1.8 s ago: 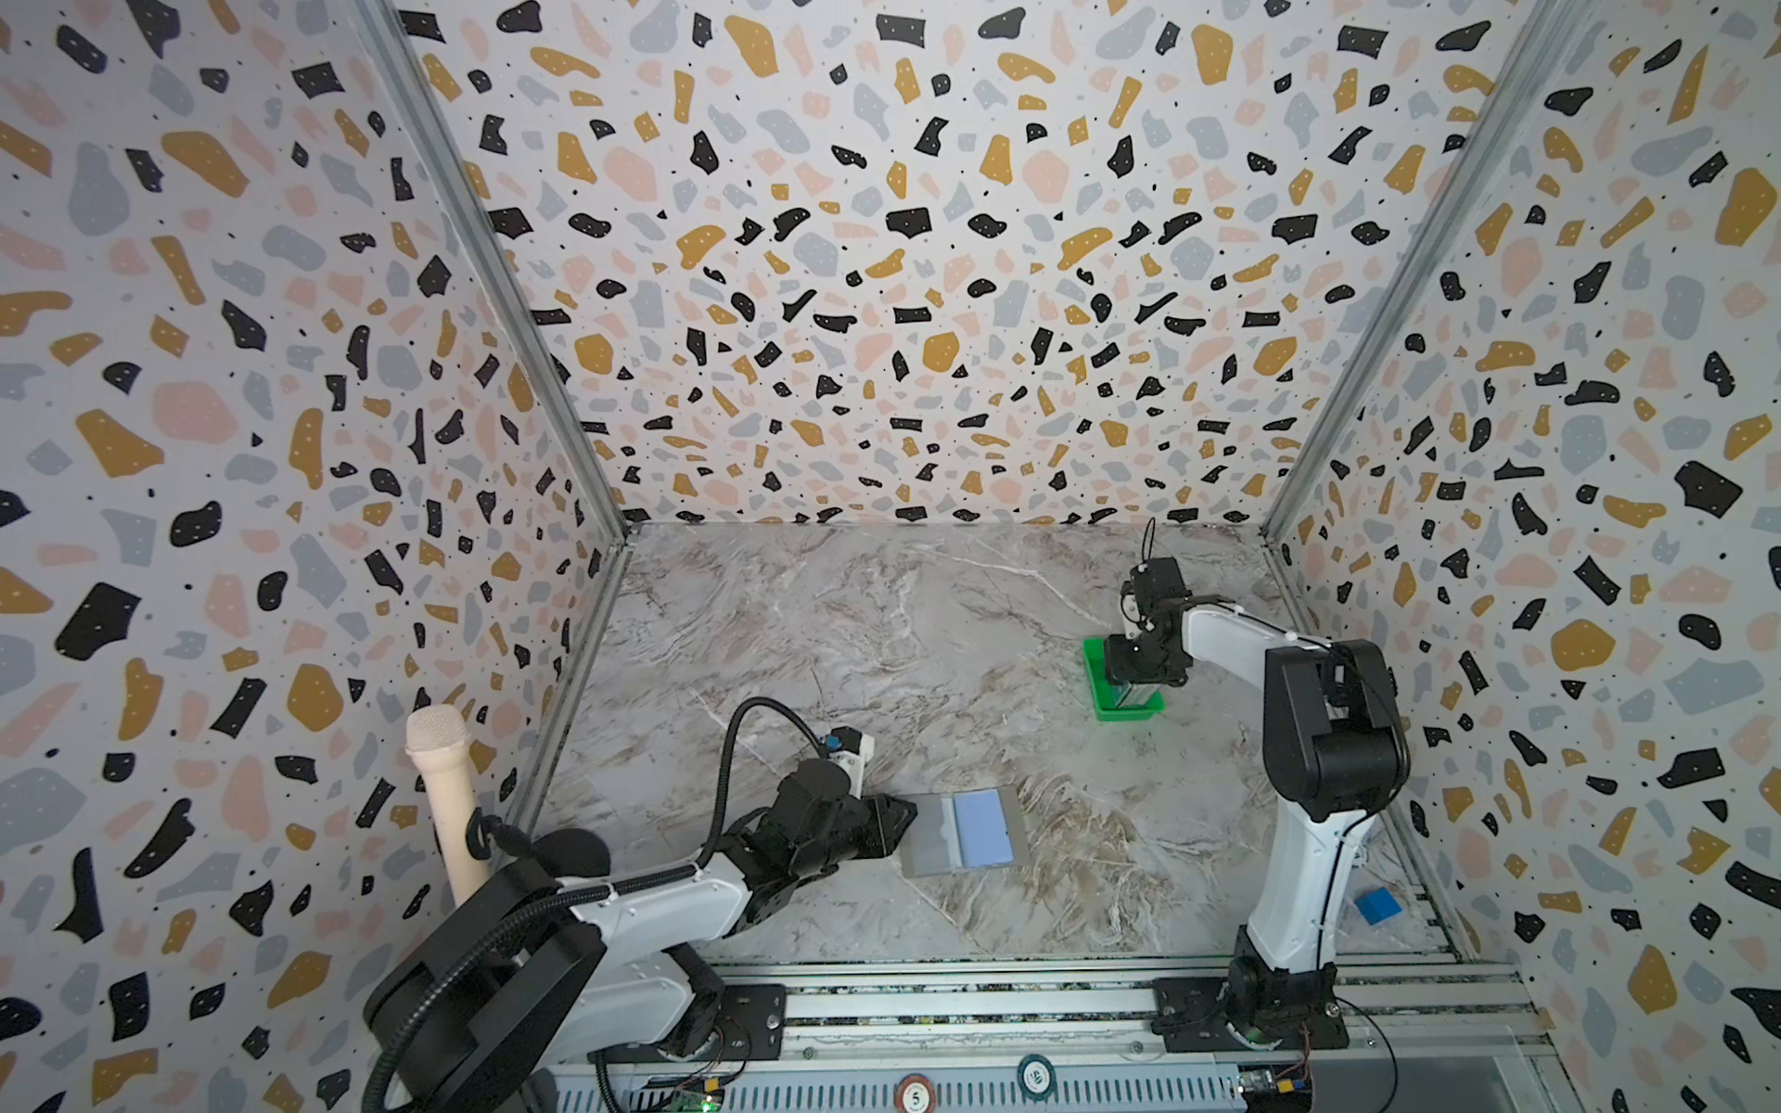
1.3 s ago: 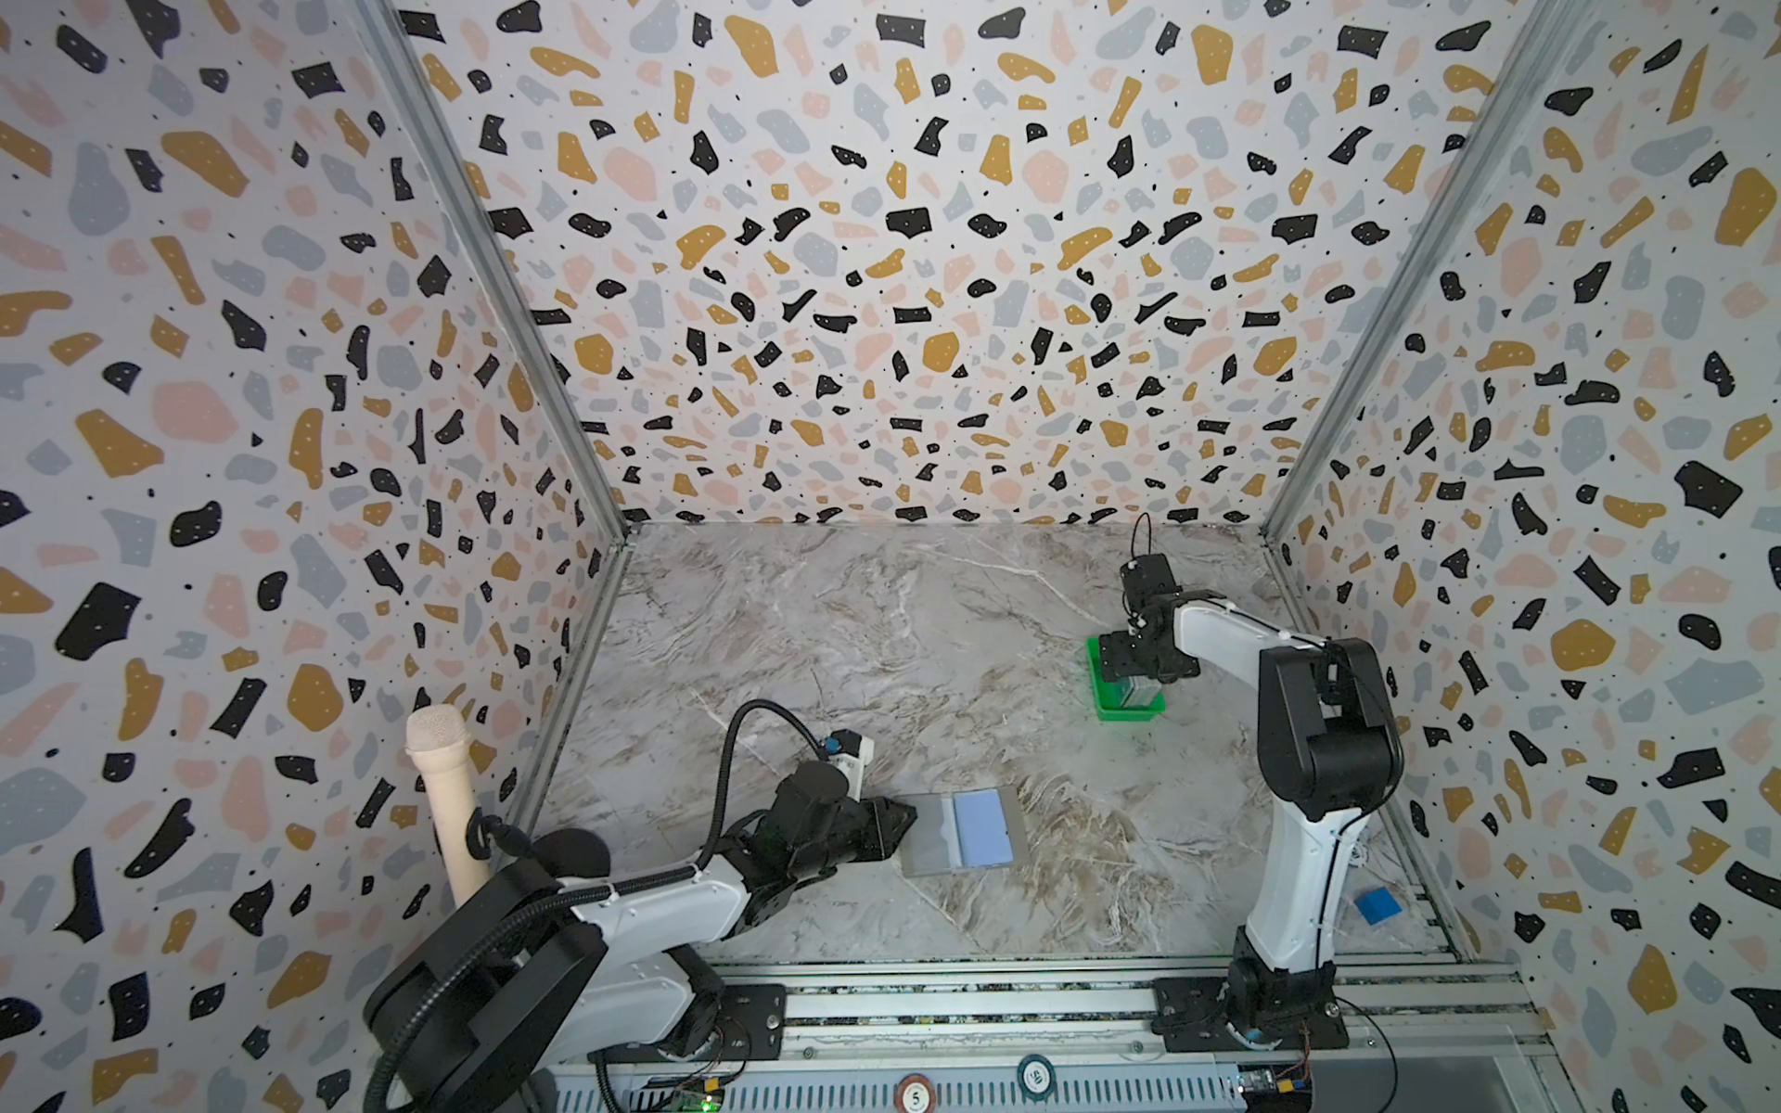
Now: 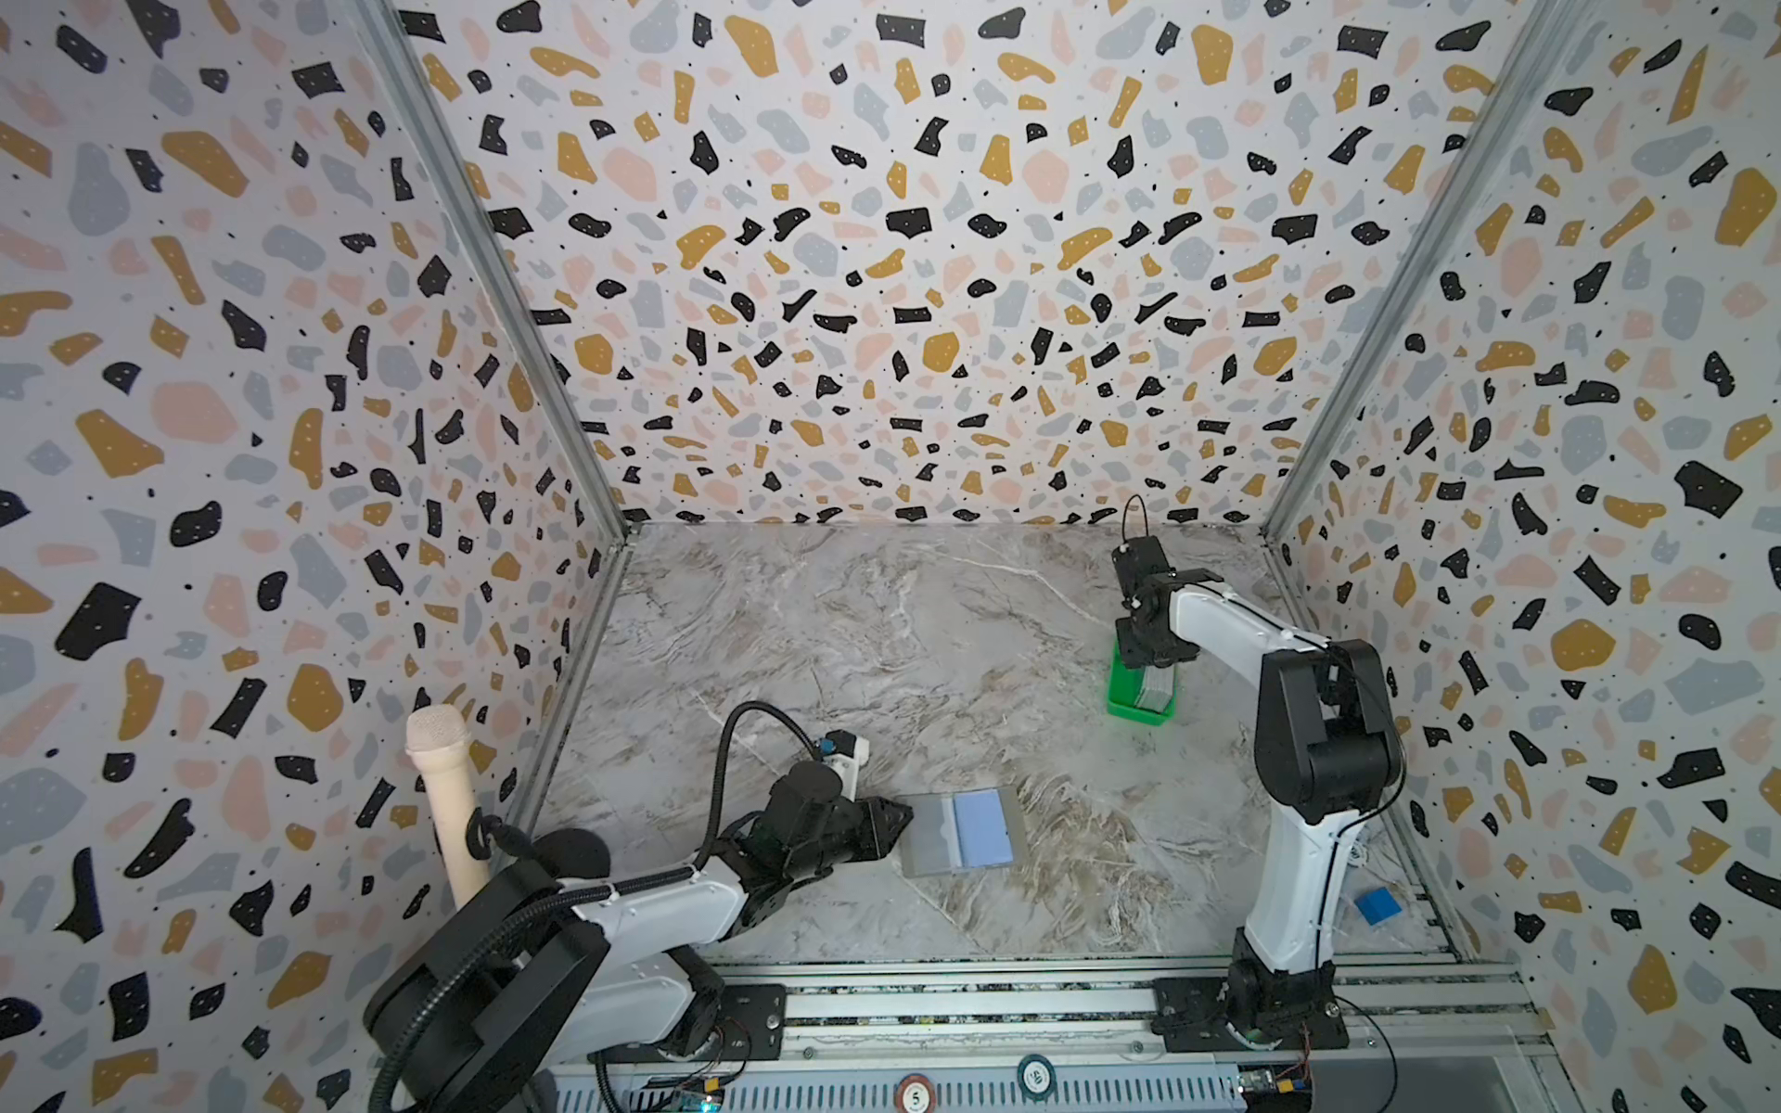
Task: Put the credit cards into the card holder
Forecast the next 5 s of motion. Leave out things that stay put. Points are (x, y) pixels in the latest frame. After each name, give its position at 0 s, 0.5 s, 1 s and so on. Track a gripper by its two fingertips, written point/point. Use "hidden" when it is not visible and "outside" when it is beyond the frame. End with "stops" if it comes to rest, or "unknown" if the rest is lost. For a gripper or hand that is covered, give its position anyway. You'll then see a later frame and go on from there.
green card tray: (1144, 682) (1144, 682) (1144, 682) (1141, 679) (1137, 680) (1132, 681) (1135, 684) (1150, 688) (1165, 691) (1178, 694) (1202, 703)
robot's right gripper: (1142, 654)/(1175, 650) (1146, 649)/(1168, 646) (1128, 655)/(1187, 647) (1124, 676)/(1166, 672) (1091, 659)/(1144, 650) (1116, 662)/(1162, 651) (1132, 662)/(1175, 651) (1142, 661)/(1168, 654) (1142, 661)/(1182, 650) (1169, 647)/(1195, 641) (1191, 663)/(1203, 660)

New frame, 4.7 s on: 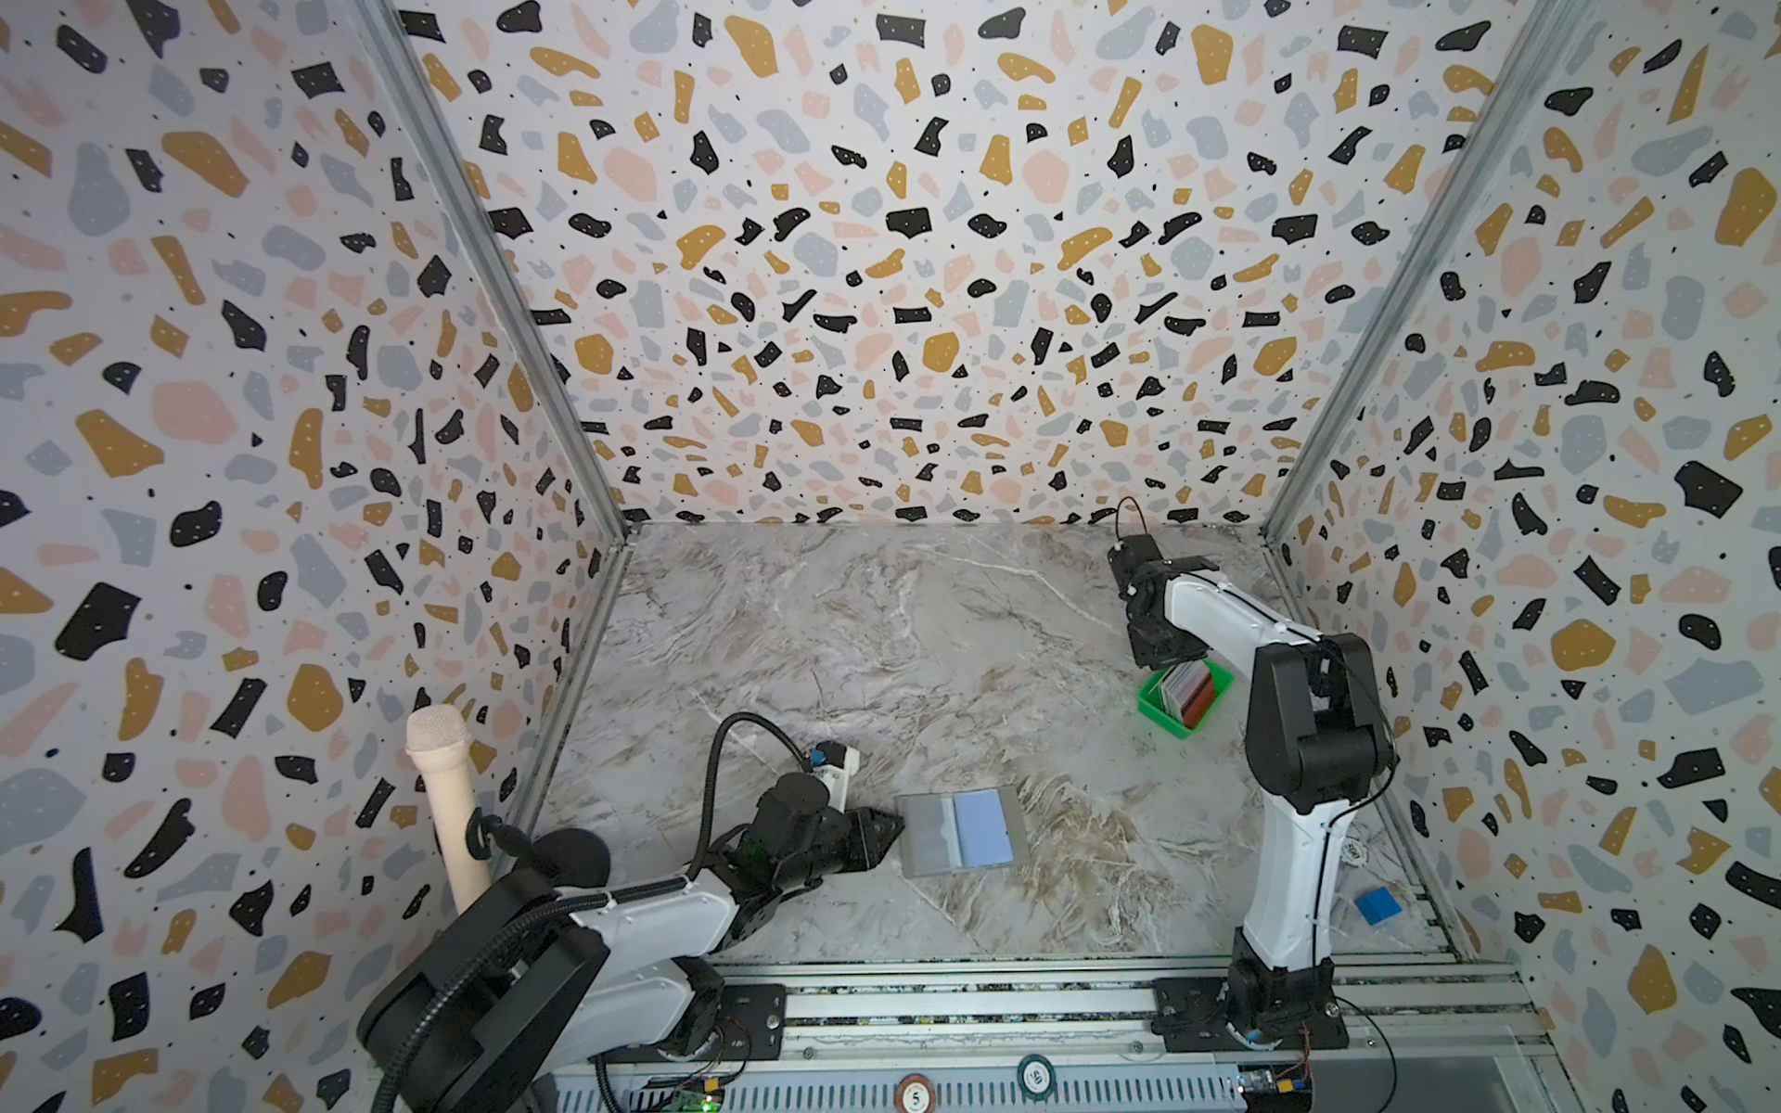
green card tray: (1183, 696) (1214, 707) (1247, 715) (1269, 715) stops
robot's left gripper: (889, 825)/(902, 823) (890, 823)/(902, 822) (894, 822)/(906, 821) (891, 824)/(903, 823) (893, 817)/(906, 816) (912, 772)/(927, 773) (928, 758)/(939, 761) (938, 754)/(943, 756) stops
robot's right gripper: (1175, 658)/(1196, 653) (1200, 669)/(1203, 669) (1240, 685)/(1241, 684) (1291, 681)/(1292, 681) (1235, 614)/(1236, 614) (1010, 671)/(1011, 671) (955, 729)/(955, 729) (941, 732)/(941, 731) (963, 739)/(976, 720) (969, 763)/(975, 752) (967, 752)/(970, 747)

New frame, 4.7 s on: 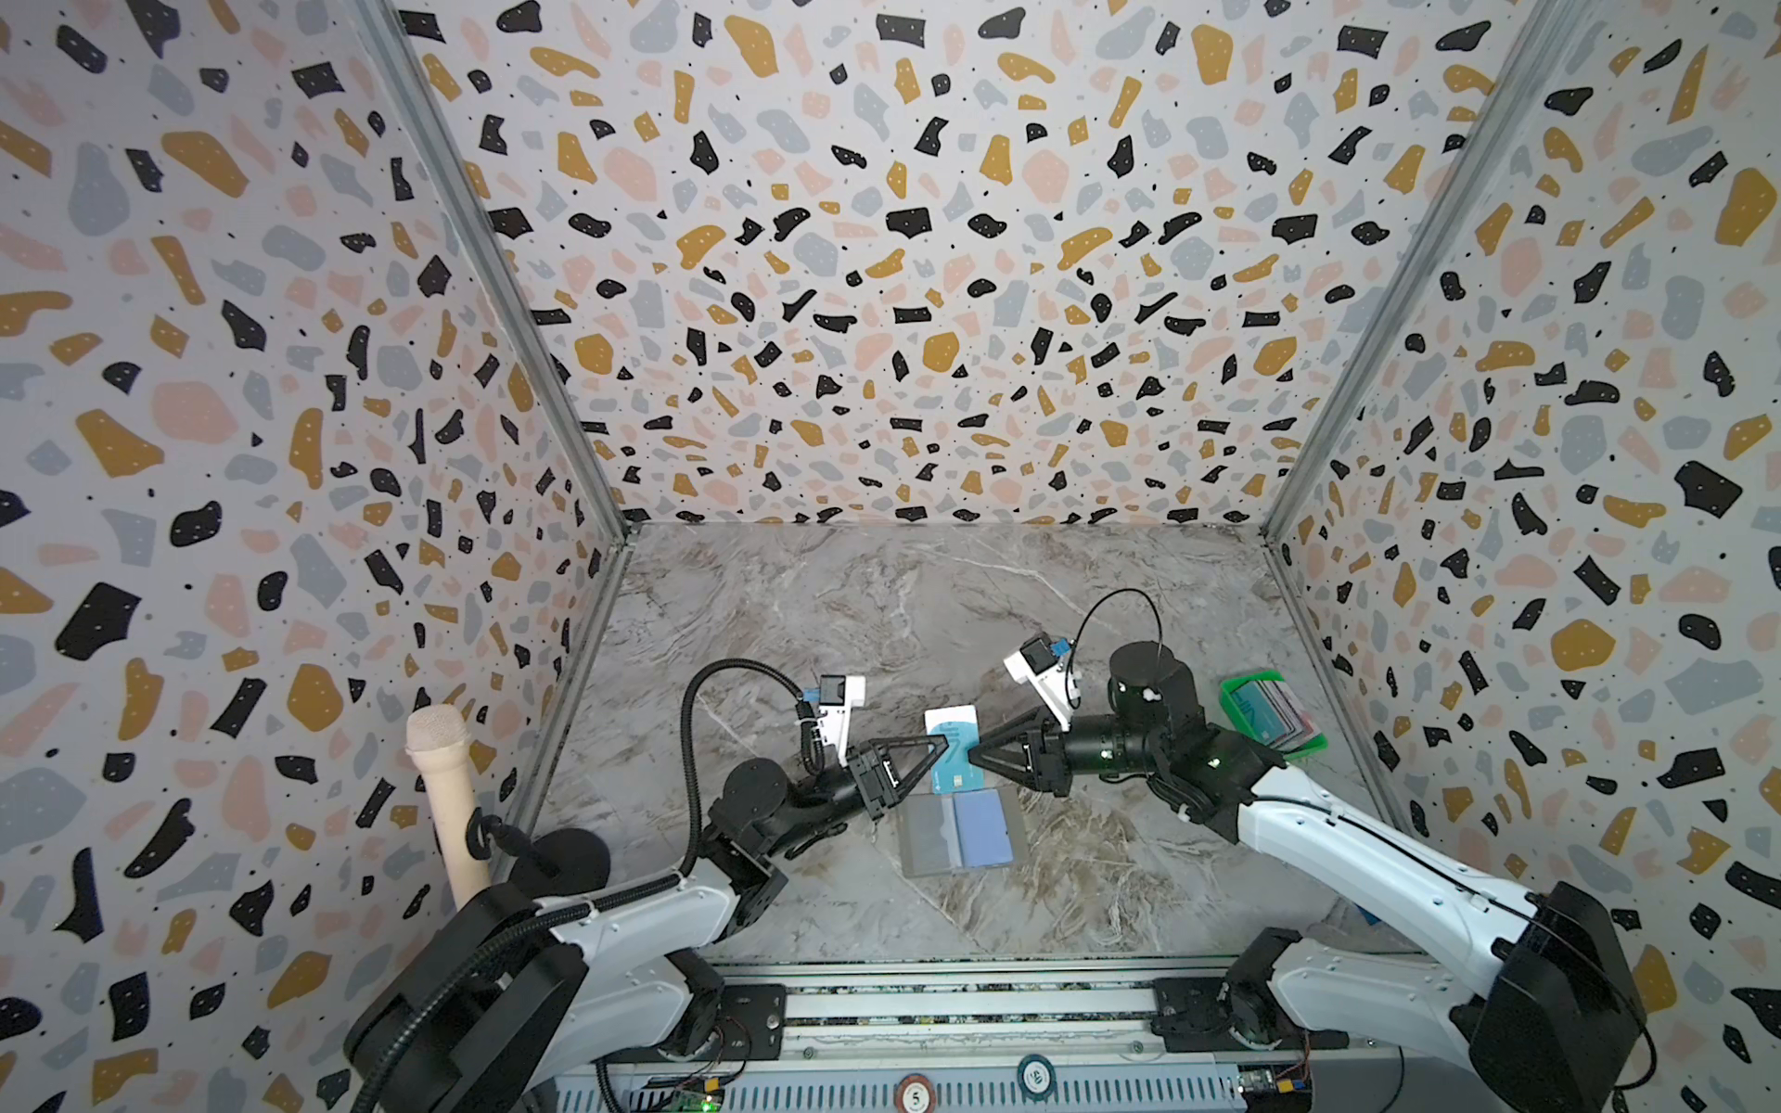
teal credit card: (954, 751) (961, 765) (968, 778) (967, 797) (974, 798) (974, 801) (968, 804) (971, 821) stops
robot's left gripper: (945, 742)/(945, 742) (946, 743)/(946, 743) (899, 757)/(911, 755) (903, 817)/(904, 817) stops
robot's right gripper: (968, 757)/(974, 748) (966, 748)/(966, 748) (980, 774)/(980, 774) (977, 791)/(978, 791) (980, 798)/(980, 798) (976, 807)/(977, 807) (974, 806)/(974, 806) (973, 822)/(973, 823) (975, 827)/(975, 827) stops

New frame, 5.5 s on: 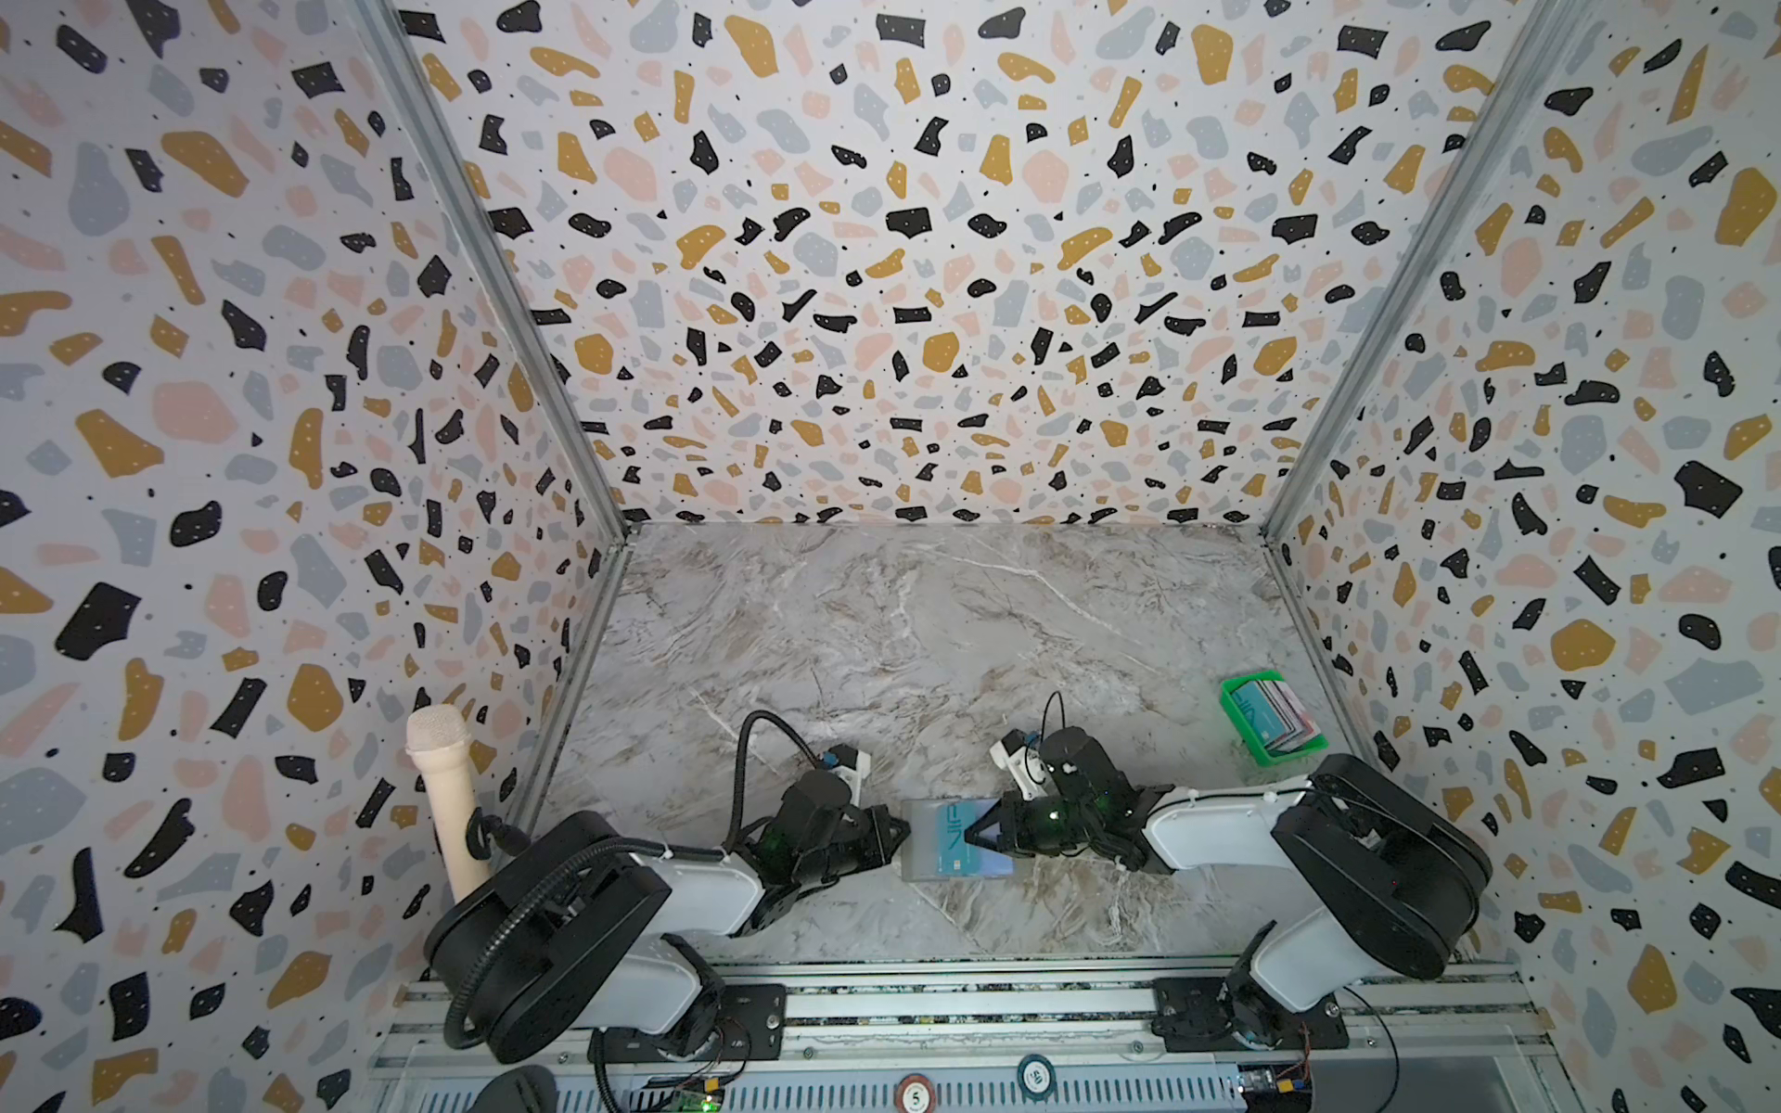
teal credit card: (963, 838) (940, 835) (937, 835) (938, 835) (933, 844) stops
robot's right gripper: (967, 836)/(968, 837) (947, 834)/(948, 834) (949, 812)/(958, 810) (961, 813)/(961, 812) (952, 822)/(953, 821) (960, 810)/(985, 799) (972, 819)/(996, 806) (953, 827)/(977, 814) (952, 830)/(967, 821) (964, 824)/(985, 811) (965, 813)/(966, 813)

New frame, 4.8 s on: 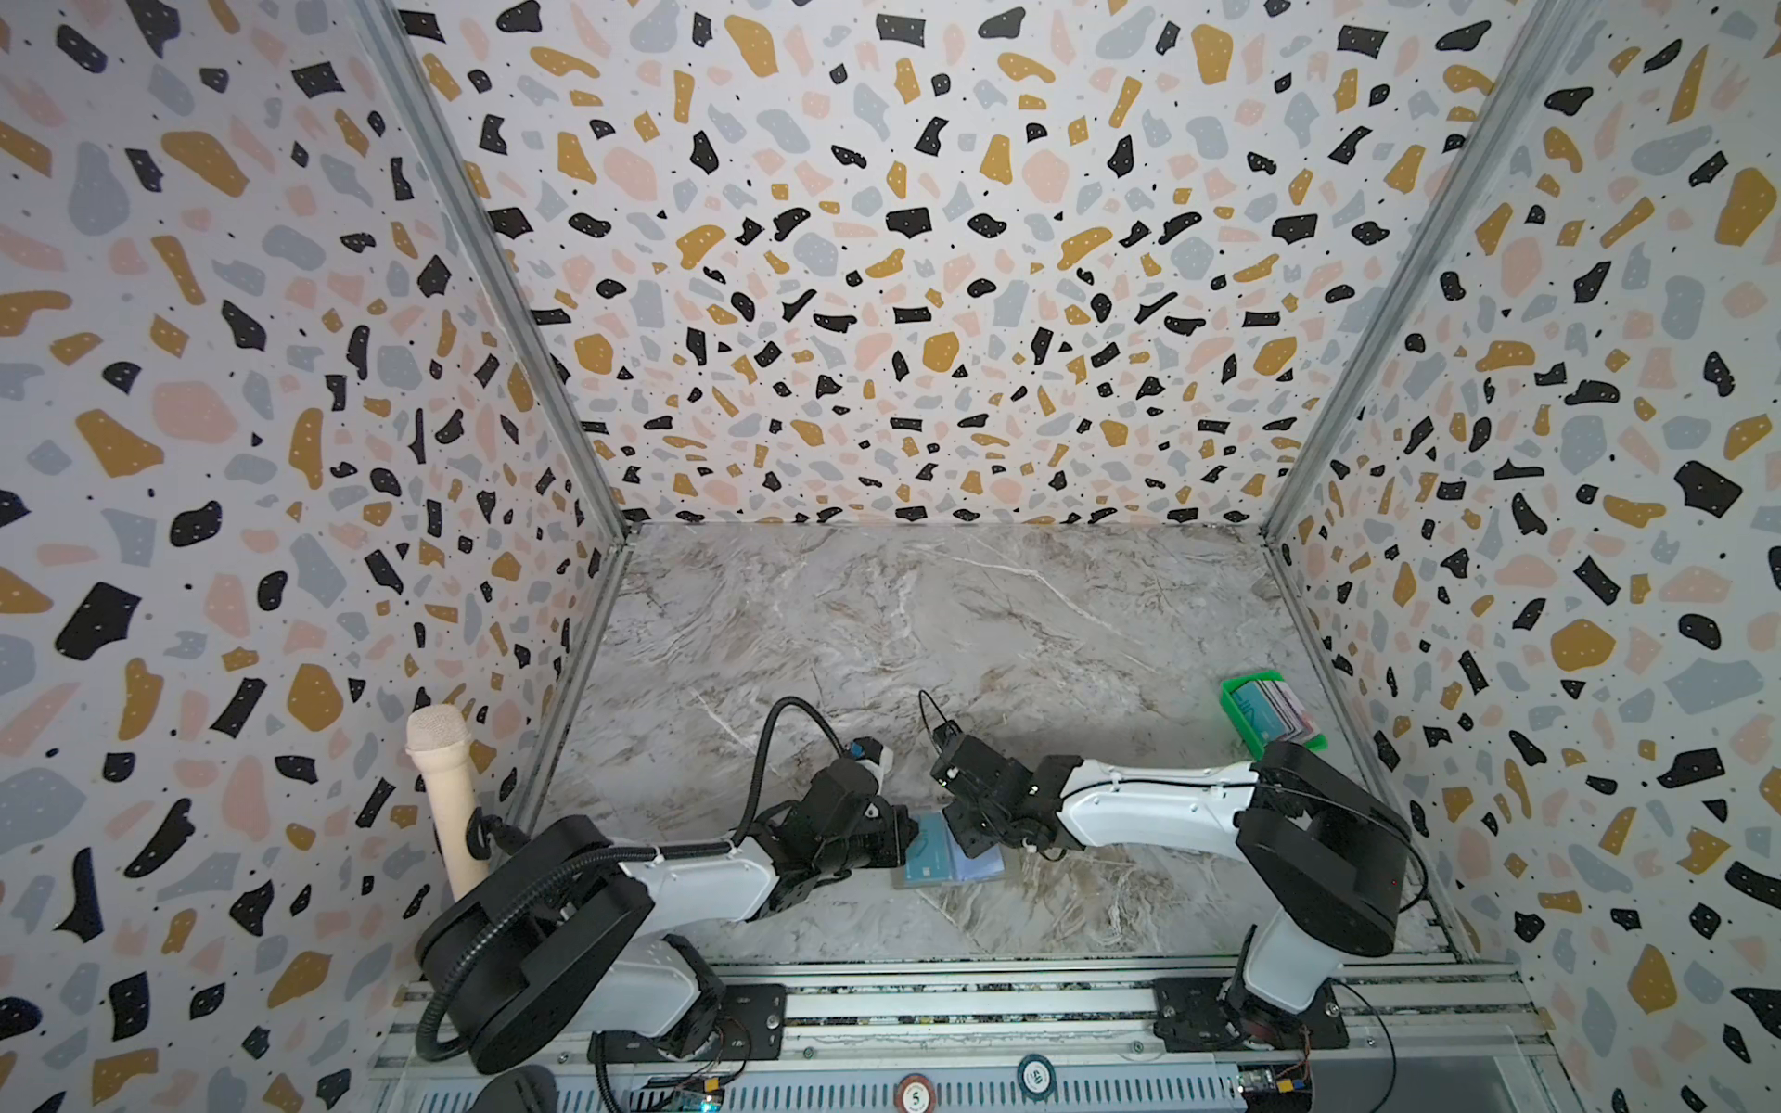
teal credit card: (927, 851) (931, 851) (932, 854) (916, 874) (922, 887) (930, 882) (938, 874) (924, 865) hidden (938, 826) (938, 826)
robot's left gripper: (915, 831)/(916, 831) (919, 831)/(920, 831) (926, 829)/(927, 829) (888, 831)/(889, 830) (896, 840)/(896, 840) (911, 856)/(912, 856) (912, 853)/(913, 853) (901, 785)/(904, 785) (882, 806)/(890, 805) (893, 816)/(904, 816) (893, 815)/(905, 815)
robot's right gripper: (964, 816)/(971, 811) (965, 810)/(965, 809) (948, 817)/(948, 816) (921, 834)/(922, 833) (887, 870)/(907, 849) (954, 842)/(977, 826) (961, 833)/(989, 815) (949, 925)/(960, 912) (933, 872)/(955, 854) (1146, 685)/(1184, 693) (1198, 687)/(1238, 697)

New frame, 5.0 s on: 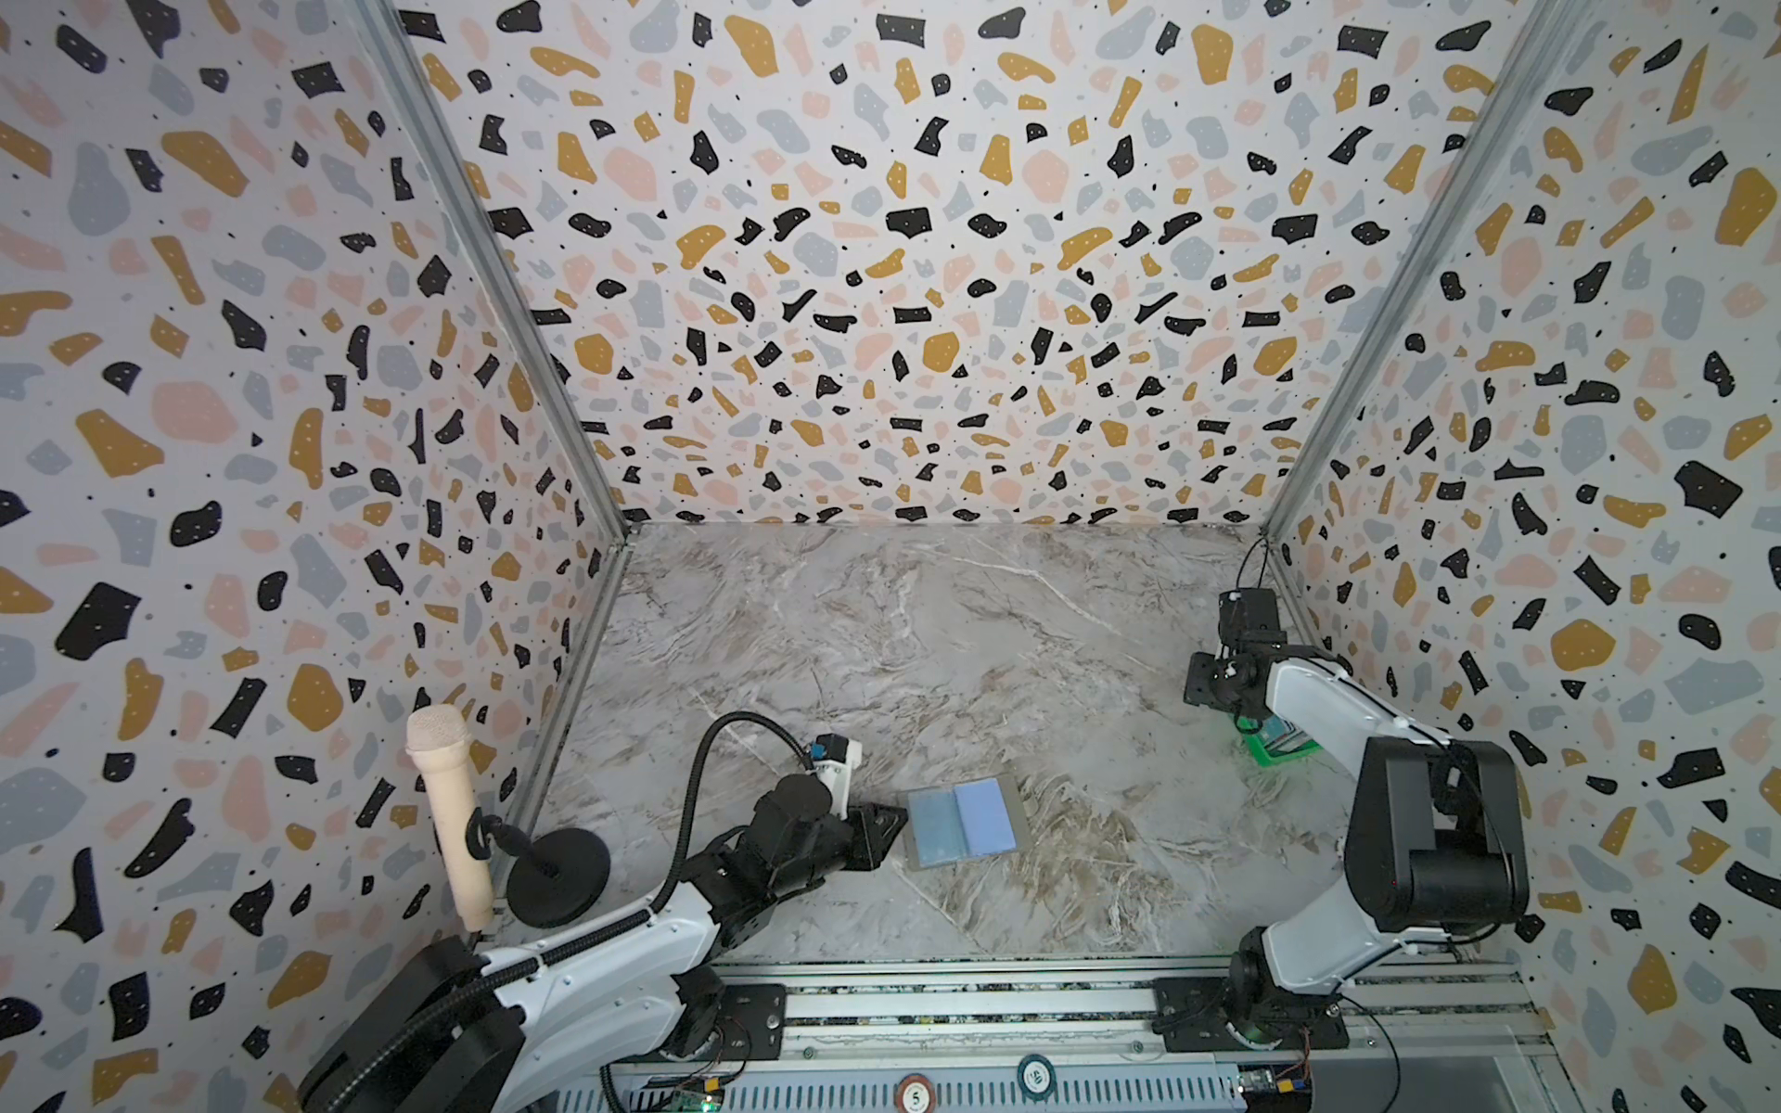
green card tray: (1269, 715) (1272, 721) (1211, 710) (1064, 670) (1020, 671) (1009, 671) (1006, 671) (1002, 671) (1007, 668) (1016, 668) (1021, 668)
robot's right gripper: (1198, 687)/(1238, 697) (1214, 708)/(1241, 713) (1174, 699)/(1177, 699) (1023, 664)/(1026, 663) (954, 668)/(980, 666) (978, 618)/(1041, 612) (988, 669)/(1046, 656) (1000, 670)/(1025, 661) (999, 667)/(1051, 644) (1008, 662)/(1057, 636) (1015, 654)/(1053, 632)

